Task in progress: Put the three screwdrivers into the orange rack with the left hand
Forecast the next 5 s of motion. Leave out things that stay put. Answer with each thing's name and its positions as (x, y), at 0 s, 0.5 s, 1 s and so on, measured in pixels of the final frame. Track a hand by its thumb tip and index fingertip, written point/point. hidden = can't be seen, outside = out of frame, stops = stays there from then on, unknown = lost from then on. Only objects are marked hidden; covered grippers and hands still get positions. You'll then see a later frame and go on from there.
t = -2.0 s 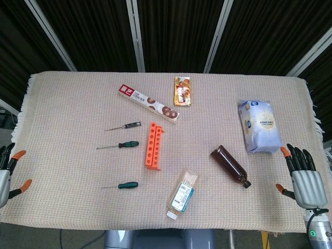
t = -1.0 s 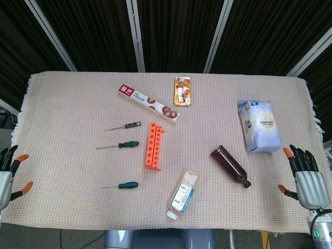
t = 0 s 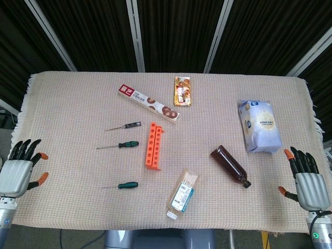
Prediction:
small green-handled screwdriver: (123, 186) (123, 186) (123, 186) (123, 186) (123, 186) (123, 186) (121, 186) (121, 187) (121, 186) (120, 182) (125, 171)
left hand: (47, 173)/(47, 158) (85, 172)/(92, 155) (126, 175)/(134, 165) (134, 183)/(142, 174) (135, 187)/(140, 176) (133, 189)/(138, 178) (131, 191)/(137, 179) (131, 193)/(138, 182) (130, 192)/(138, 183) (129, 189)/(136, 179) (130, 176)/(132, 167)
right hand: (279, 187)/(285, 150) (280, 189)/(286, 153) (281, 191)/(288, 155) (281, 193)/(289, 155) (282, 193)/(290, 156) (283, 193)/(291, 156) (285, 193)/(292, 156) (286, 193)/(293, 156) (287, 194)/(295, 157) (286, 194)/(295, 157) (284, 193)/(292, 155)

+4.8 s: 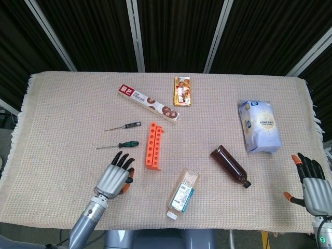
small green-handled screwdriver: (121, 177) (131, 160) (144, 152) (146, 148) (147, 149) (148, 154) (147, 157) (147, 159) (149, 159) stops
left hand: (128, 185)/(131, 175) (132, 164)/(133, 154) (142, 152)/(144, 142) (144, 147)/(146, 138) (145, 148)/(147, 139) (146, 154)/(148, 145) (146, 159)/(147, 150) (145, 160)/(147, 151) (145, 161)/(148, 145) (141, 155)/(143, 129) (122, 140)/(126, 128)

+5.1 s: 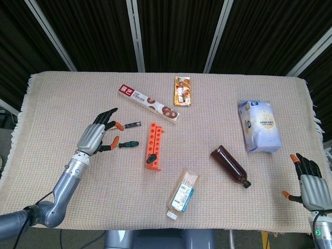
large green-handled screwdriver: (122, 145) (122, 145) (122, 145) (122, 145) (121, 146) (119, 145) (122, 140) (133, 134) (141, 131) (145, 134) (147, 136)
left hand: (118, 137)/(123, 129) (123, 140)/(127, 129) (130, 144)/(136, 132) (132, 147)/(138, 134) (131, 148)/(137, 137) (129, 148)/(134, 138) (129, 144)/(133, 134) (134, 136)/(136, 126) (138, 131)/(139, 120) (143, 135)/(144, 124) (145, 137)/(147, 126)
right hand: (283, 192)/(291, 155) (285, 193)/(294, 156) stops

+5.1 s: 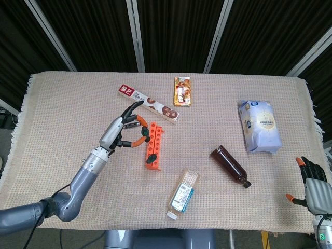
large green-handled screwdriver: (147, 136) (147, 136) (146, 142) (147, 146) stops
left hand: (145, 137)/(147, 126) (146, 137)/(147, 127) (144, 143)/(146, 133) (145, 148)/(147, 137) (146, 150)/(148, 141) (144, 149)/(147, 136) (142, 147)/(145, 125) (144, 148)/(146, 121) (148, 149)/(153, 128) (150, 149)/(156, 131) (144, 144)/(150, 123)

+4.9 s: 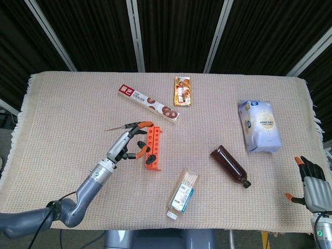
black and silver screwdriver: (127, 126) (127, 126) (127, 126) (127, 126) (127, 126) (127, 125) (127, 126) (127, 126) (126, 126) (127, 124) (128, 116)
left hand: (146, 146)/(153, 124) (134, 135)/(140, 117) (116, 126)/(121, 115) (121, 124)/(126, 111) (132, 127)/(138, 115) (135, 129)/(141, 119) (134, 130)/(140, 120) (133, 131)/(140, 122) (132, 132)/(139, 123) (136, 129)/(137, 121) (131, 120)/(131, 113)
right hand: (286, 194)/(296, 158) (286, 194)/(295, 158) (284, 194)/(292, 157) (286, 194)/(295, 157) (290, 195)/(301, 159) (292, 196)/(303, 159) (292, 196)/(303, 159) (293, 196)/(304, 159) (293, 196)/(305, 159) (292, 196)/(303, 159) (290, 195)/(300, 159)

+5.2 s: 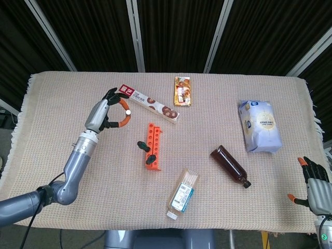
black and silver screwdriver: (128, 113) (142, 117) (147, 121) (143, 121) (145, 123) (148, 125) (148, 127) stops
left hand: (129, 116)/(128, 109) (140, 117)/(140, 109) (144, 119)/(143, 111) (140, 119)/(139, 112) (144, 122)/(143, 115) (146, 124)/(146, 117) (148, 126)/(146, 119) (149, 128)/(148, 121) (148, 127)/(150, 121) (145, 124)/(148, 114) (138, 120)/(136, 95)
right hand: (289, 195)/(299, 158) (290, 195)/(302, 159) (291, 196)/(303, 159) (291, 196)/(302, 159) (292, 196)/(304, 160) stops

